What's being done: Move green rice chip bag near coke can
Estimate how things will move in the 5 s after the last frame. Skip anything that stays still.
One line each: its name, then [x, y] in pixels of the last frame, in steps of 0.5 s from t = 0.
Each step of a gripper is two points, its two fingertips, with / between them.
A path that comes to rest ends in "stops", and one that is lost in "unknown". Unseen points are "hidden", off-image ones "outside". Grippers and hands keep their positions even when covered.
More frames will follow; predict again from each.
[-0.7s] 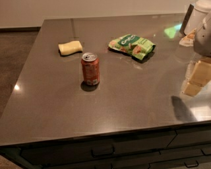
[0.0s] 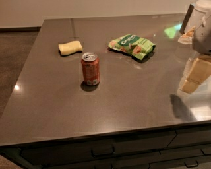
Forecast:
green rice chip bag: [132, 47] [132, 47] [132, 47] [132, 47] [132, 47] [132, 47] [132, 47] [132, 47] [131, 47] [130, 48] [130, 50]
robot gripper: [182, 94]/[182, 81] [169, 81]/[170, 69] [158, 69]/[160, 57] [152, 59]/[154, 49] [147, 55]/[149, 45] [142, 54]/[145, 45] [138, 55]/[141, 46] [136, 55]/[140, 47] [135, 56]/[138, 49] [136, 54]/[138, 50] [136, 55]/[138, 52]

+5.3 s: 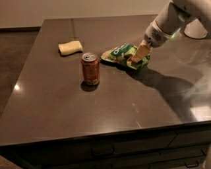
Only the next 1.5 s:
green rice chip bag: [126, 56] [119, 63] [115, 67] [113, 69]
red coke can: [91, 69] [91, 69] [89, 71] [88, 73]
robot gripper: [133, 61]/[134, 58] [125, 69]/[127, 65] [121, 73]/[123, 68] [117, 75]/[120, 70]

